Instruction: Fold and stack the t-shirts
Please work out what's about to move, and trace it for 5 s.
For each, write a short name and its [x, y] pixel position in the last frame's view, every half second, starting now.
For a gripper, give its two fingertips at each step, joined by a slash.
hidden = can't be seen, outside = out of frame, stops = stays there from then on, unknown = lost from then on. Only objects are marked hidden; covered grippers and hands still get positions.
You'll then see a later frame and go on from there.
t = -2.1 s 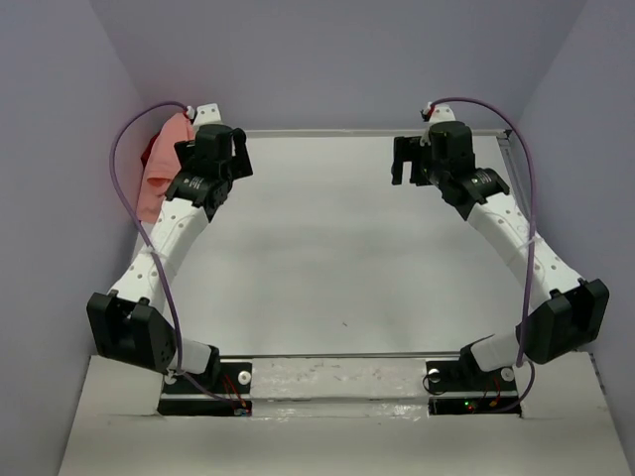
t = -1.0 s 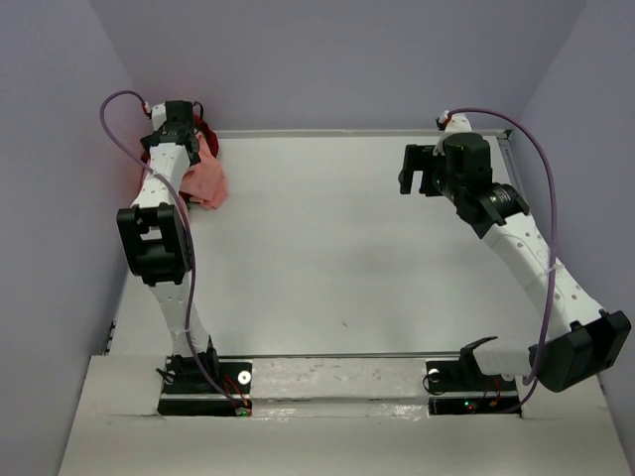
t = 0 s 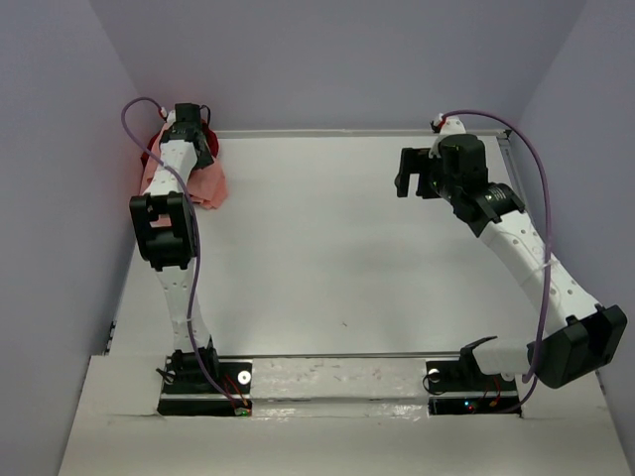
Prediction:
pink t-shirt: [182, 175] [182, 175] [183, 174] [218, 165] [211, 183] [173, 182] [177, 249] [277, 205] [350, 201] [357, 203] [357, 203]
robot's left gripper: [183, 175]/[200, 168] [189, 172]/[189, 172] [205, 160]/[205, 160] [211, 85]/[211, 85] [215, 75]/[215, 75] [125, 88]/[125, 88] [135, 49]/[135, 49] [332, 90]/[332, 90] [378, 143]/[409, 159] [279, 129]/[315, 131] [265, 147]/[298, 145]
robot's right gripper: [397, 179]/[431, 177] [394, 182]/[428, 179] [396, 184]/[429, 182] [438, 183]/[438, 183] [448, 178]/[448, 178] [442, 183]/[442, 183] [444, 180]/[444, 180] [471, 133]/[471, 133] [493, 120]/[493, 120] [458, 149]/[459, 149] [379, 181]/[392, 180]

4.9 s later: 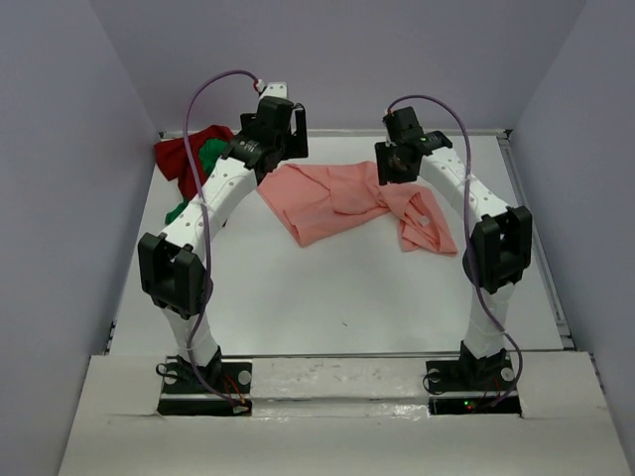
pink t-shirt: [357, 203] [357, 203] [357, 203] [357, 203] [359, 207] [364, 219] [365, 224] stops
robot's left gripper: [265, 148]/[298, 146] [273, 156]/[304, 153] [265, 179]/[296, 177] [286, 176]/[312, 174] [315, 210]/[333, 209] [317, 227]/[317, 227] [305, 259]/[305, 259] [284, 223]/[312, 218] [268, 191]/[298, 183] [258, 186]/[286, 177] [262, 174]/[289, 165]
robot's right gripper: [383, 183]/[396, 181] [330, 173]/[349, 168] [341, 189]/[355, 184] [382, 190]/[382, 190] [390, 197]/[390, 197] [392, 218]/[392, 218] [390, 243]/[390, 243] [368, 213]/[384, 211] [345, 181]/[351, 180] [357, 165]/[363, 164] [351, 186]/[358, 184]

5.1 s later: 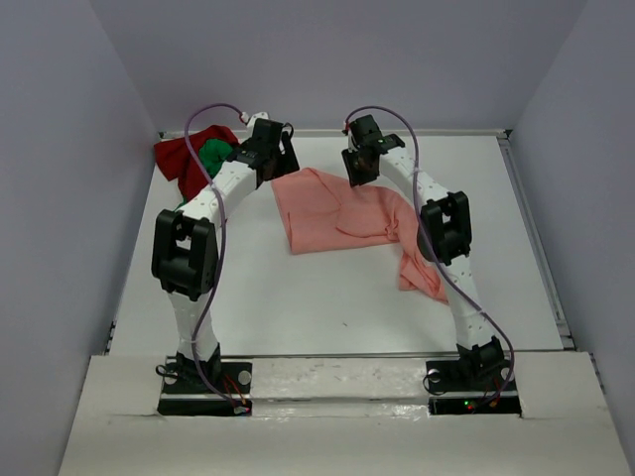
robot's left gripper: [264, 176]/[291, 167] [268, 179]/[294, 172] [270, 178]/[295, 170] [270, 178]/[296, 171] [263, 177]/[287, 169] [262, 166]/[286, 158] [261, 171]/[283, 164] [257, 177]/[276, 171] [264, 177]/[282, 171] [273, 178]/[288, 173] [281, 177]/[281, 177]
robot's right gripper: [350, 186]/[356, 185] [343, 189]/[354, 185] [342, 189]/[351, 185] [350, 186]/[350, 186] [358, 170]/[358, 170] stops

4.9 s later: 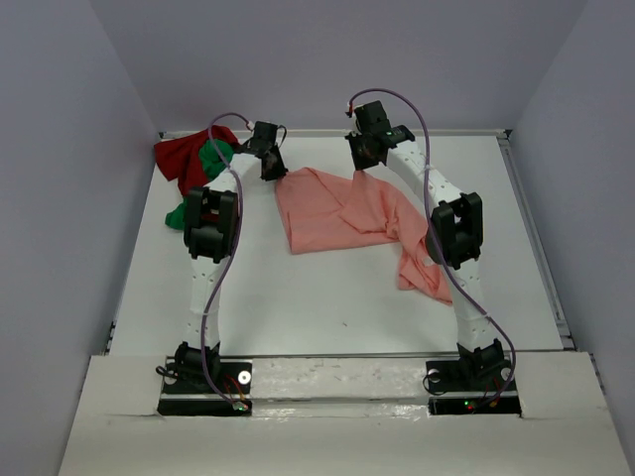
pink t-shirt: [364, 222] [361, 209] [357, 195] [365, 198] [372, 200] [367, 199] [349, 194] [357, 151] [363, 218] [361, 190] [375, 180]
robot's left gripper: [280, 177]/[282, 177] [280, 179]/[280, 179] [273, 141]/[273, 141] [220, 149]/[220, 149] [186, 159]/[186, 159] [169, 129]/[169, 129] [206, 89]/[206, 89] [135, 134]/[135, 134] [161, 139]/[161, 139] [190, 130]/[190, 130] [151, 144]/[151, 144]
robot's right gripper: [359, 166]/[359, 166] [380, 168]/[380, 168] [427, 116]/[427, 116] [495, 110]/[495, 110] [597, 81]/[597, 81] outside [524, 24]/[524, 24] outside [630, 41]/[630, 41] [600, 35]/[600, 35] outside

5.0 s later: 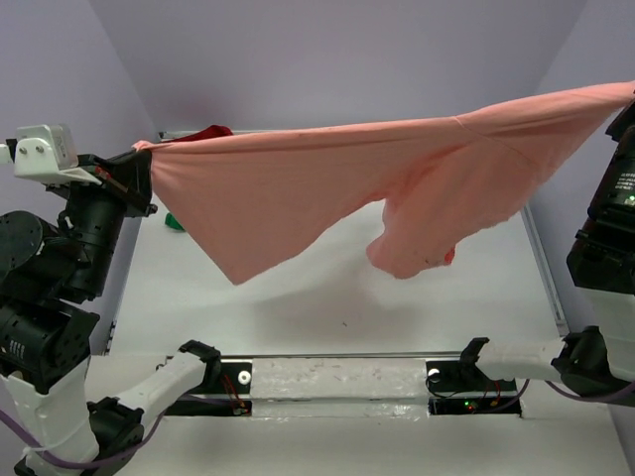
pink t-shirt: [375, 179] [371, 176] [368, 173] [365, 172] [365, 182] [370, 179] [390, 161] [405, 215] [389, 254] [365, 198] [349, 226]
robot's left gripper: [151, 144]/[151, 144] [189, 119]/[189, 119] [248, 120]/[248, 120] [255, 107]/[255, 107] [263, 132]/[263, 132] [262, 137]/[262, 137] [274, 74]/[274, 74] [201, 156]/[201, 156] [225, 141]/[225, 141] [127, 167]/[127, 167] [109, 113]/[109, 113]
robot's right gripper: outside [619, 32]/[619, 32] [499, 42]/[499, 42] [477, 80]/[477, 80] [452, 114]/[452, 114] [460, 116]/[460, 116] [529, 60]/[529, 60] outside [609, 64]/[609, 64] outside outside

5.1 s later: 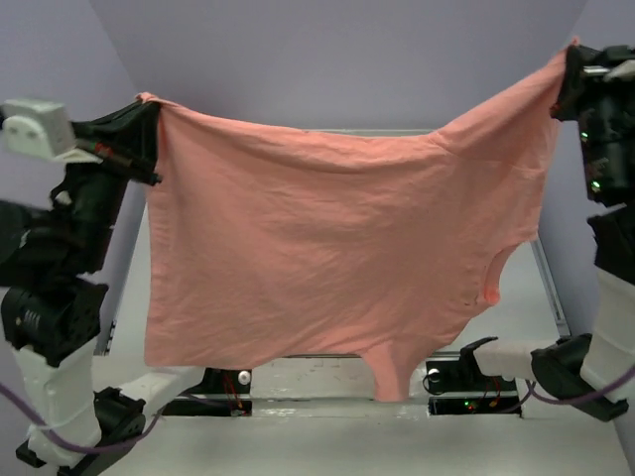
pink t-shirt: [345, 234] [355, 159] [375, 192] [365, 234] [369, 206] [387, 195] [370, 204] [362, 147] [357, 143] [355, 191] [335, 236]
robot's left gripper: [161, 93]/[161, 93] [207, 86]/[207, 86] [147, 132]/[147, 132] [187, 121]/[187, 121] [259, 96]/[259, 96] [245, 116]/[245, 116] [307, 76]/[307, 76] [258, 19]/[258, 19] [247, 54]/[247, 54] [174, 75]/[174, 75] [221, 106]/[221, 106]
robot's right gripper: [573, 39]/[573, 39] [525, 50]/[525, 50] outside [577, 68]/[577, 68] [505, 45]/[505, 45] [610, 78]/[610, 78] [457, 55]/[457, 55] [479, 9]/[479, 9] [486, 40]/[486, 40] [584, 49]/[584, 49] [519, 42]/[519, 42]

